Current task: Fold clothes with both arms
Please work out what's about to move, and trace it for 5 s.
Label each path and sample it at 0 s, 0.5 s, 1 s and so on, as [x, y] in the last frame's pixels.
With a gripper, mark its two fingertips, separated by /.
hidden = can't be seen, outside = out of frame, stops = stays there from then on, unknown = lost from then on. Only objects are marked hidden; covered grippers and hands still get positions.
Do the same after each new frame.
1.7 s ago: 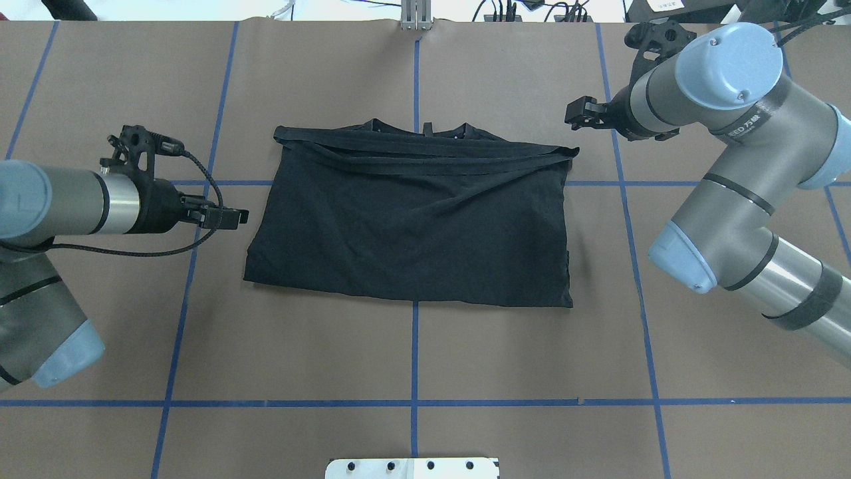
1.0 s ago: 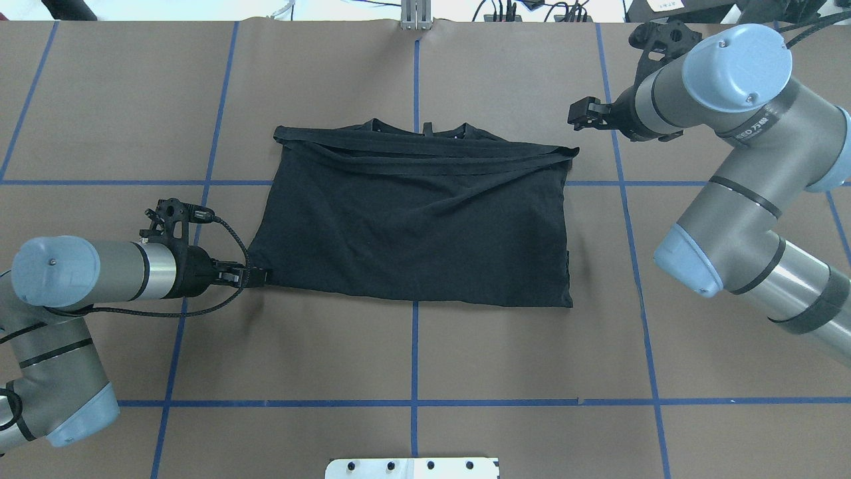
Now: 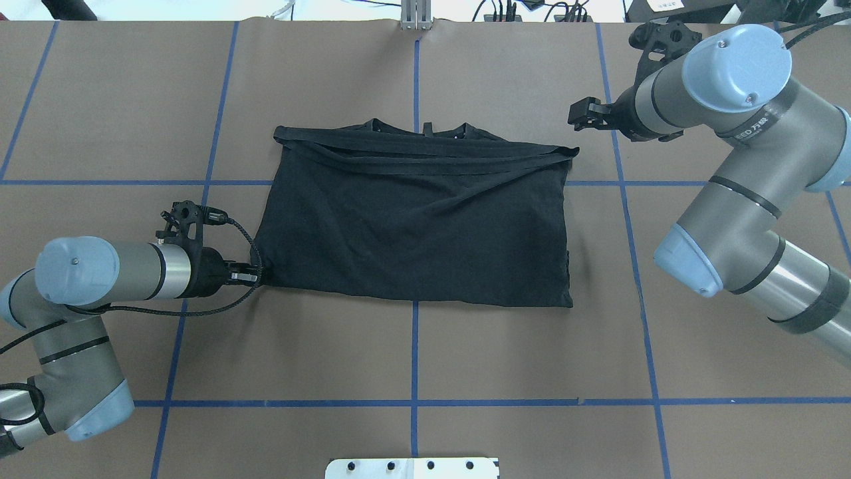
black t-shirt: [415, 217] [406, 215] [379, 209] [330, 194] [304, 180] stops
robot's left gripper: [260, 270]/[275, 274] [266, 271]/[267, 271] [212, 198]/[213, 199] [170, 113]/[172, 113] [158, 85]/[173, 93] [114, 76]/[149, 98] [106, 80]/[141, 103] stops
robot's right gripper: [577, 125]/[629, 135] [577, 125]/[629, 135] [576, 127]/[627, 137] [571, 130]/[623, 139] [555, 138]/[607, 146] [494, 131]/[544, 143] [432, 134]/[477, 151] [409, 155]/[445, 171] [405, 170]/[432, 181] [404, 178]/[427, 187] [400, 180]/[423, 189]

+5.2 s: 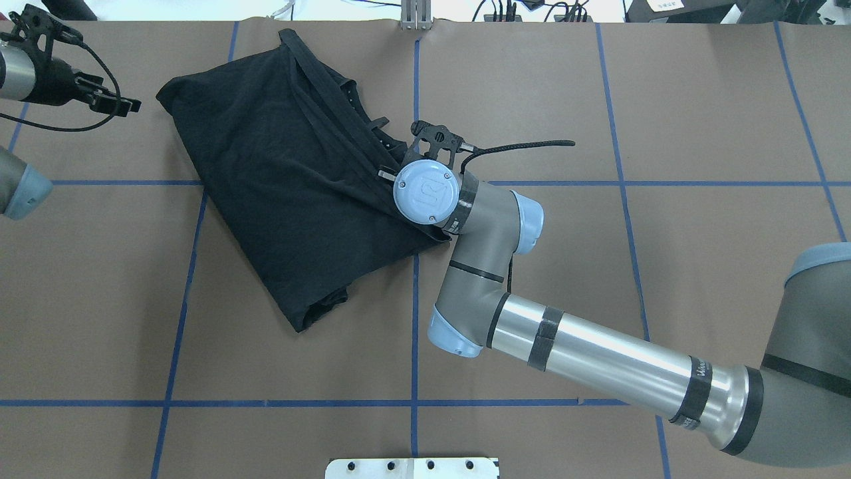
black t-shirt: [304, 180] [307, 182] [322, 195] [344, 222] [352, 234] stops
robot's right gripper: [401, 181]/[420, 189] [407, 185]/[408, 185] [428, 204]/[429, 204] [451, 268]/[451, 269] [446, 287]/[447, 287] [452, 273]/[460, 275] [444, 249]/[490, 257] [427, 261]/[482, 253] [429, 285]/[478, 264] [422, 323]/[468, 299] [424, 327]/[465, 304]

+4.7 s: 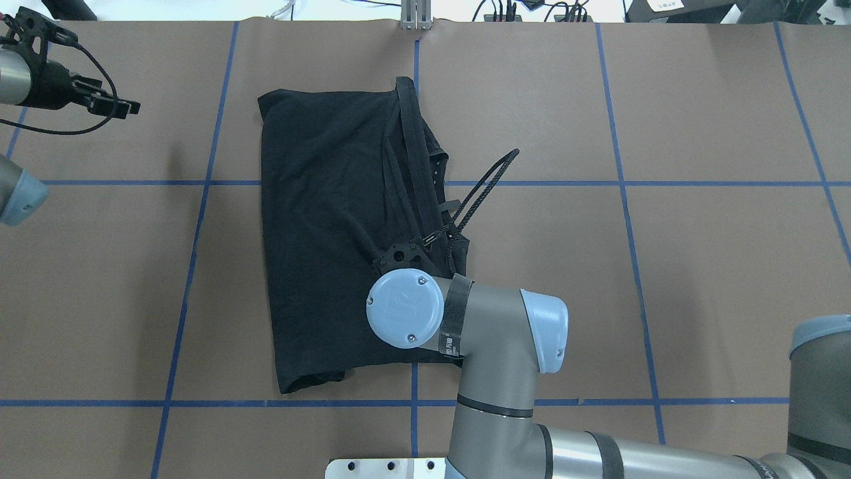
black t-shirt: [355, 236] [355, 236] [355, 236] [355, 236] [355, 236] [357, 236] [366, 240] [376, 243] stops
robot's right gripper: [421, 329]/[466, 304] [430, 322]/[462, 305] [438, 317]/[462, 303] [437, 316]/[461, 302] [442, 313]/[456, 305] [448, 309]/[448, 309] [467, 313]/[467, 313] [500, 318]/[500, 318] [480, 320]/[503, 310] [445, 259]/[495, 241] [445, 239]/[491, 220]

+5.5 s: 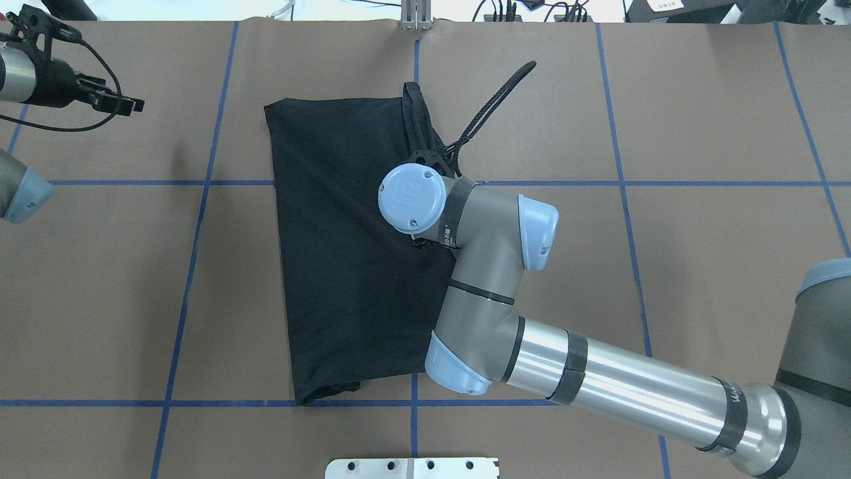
robot's right gripper: [438, 237]/[481, 219] [444, 238]/[486, 219] [467, 225]/[508, 204] [498, 210]/[540, 189] [459, 192]/[506, 171] [429, 184]/[474, 167] [426, 195]/[469, 179] [429, 197]/[471, 181] [435, 192]/[477, 175] [458, 174]/[500, 157] [482, 159]/[525, 141]

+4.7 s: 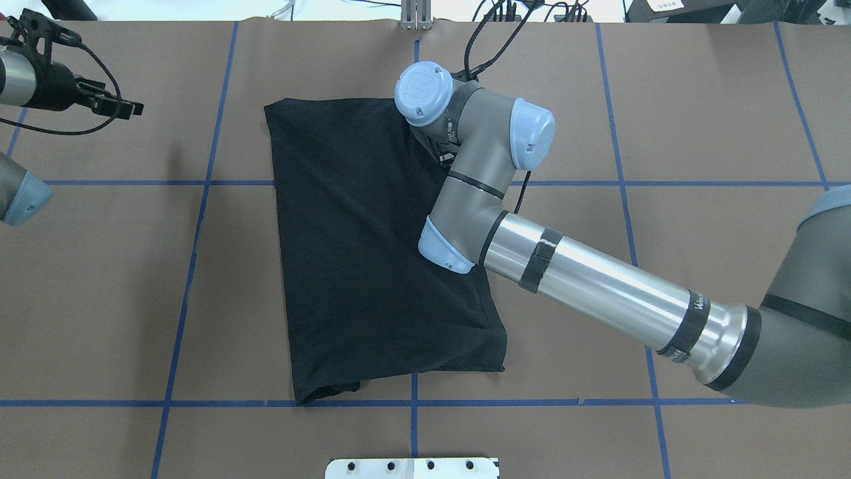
robot's left gripper: [105, 89]/[141, 110] [107, 88]/[142, 107] [107, 87]/[144, 106] [107, 88]/[143, 107] [105, 89]/[142, 108] [105, 90]/[141, 108] [106, 90]/[142, 109] [118, 83]/[156, 97] [166, 144]/[200, 157] [231, 248]/[267, 254] [274, 340]/[320, 338]
robot's right gripper: [471, 170]/[513, 152] [476, 152]/[520, 133] [438, 131]/[483, 117] [412, 134]/[455, 123] [411, 150]/[453, 138] [433, 135]/[474, 123] [471, 103]/[513, 89] [473, 101]/[518, 88] [496, 133]/[544, 121] [534, 180]/[585, 167] [541, 198]/[593, 186]

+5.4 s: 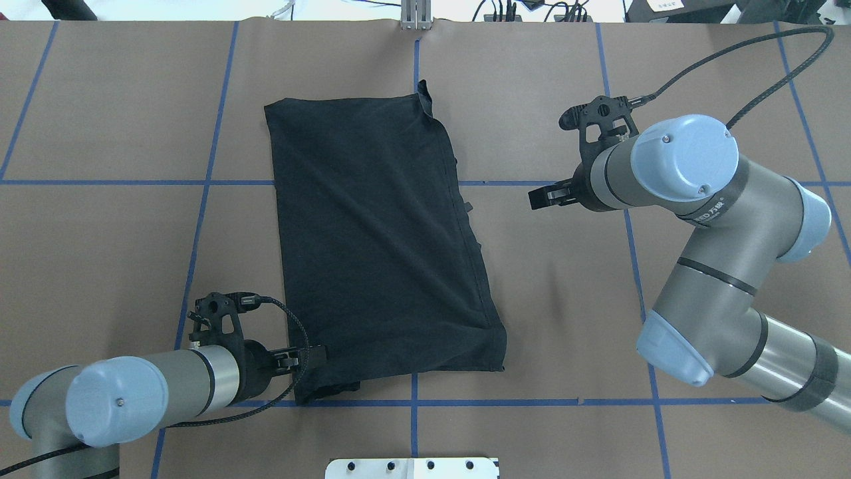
robot's left gripper: [282, 361]/[328, 354] [293, 362]/[325, 356] [294, 365]/[325, 360] [292, 372]/[323, 368] [294, 378]/[322, 374] [303, 377]/[313, 376] [305, 375]/[306, 375] stops
robot's right gripper: [540, 199]/[592, 187] [538, 200]/[590, 188] [537, 201]/[588, 188] [536, 203]/[587, 190] [536, 204]/[587, 190] [535, 204]/[586, 190] [527, 210]/[579, 197] [482, 252]/[533, 256] [446, 297]/[494, 313] [445, 314]/[490, 331] [441, 312]/[485, 329]

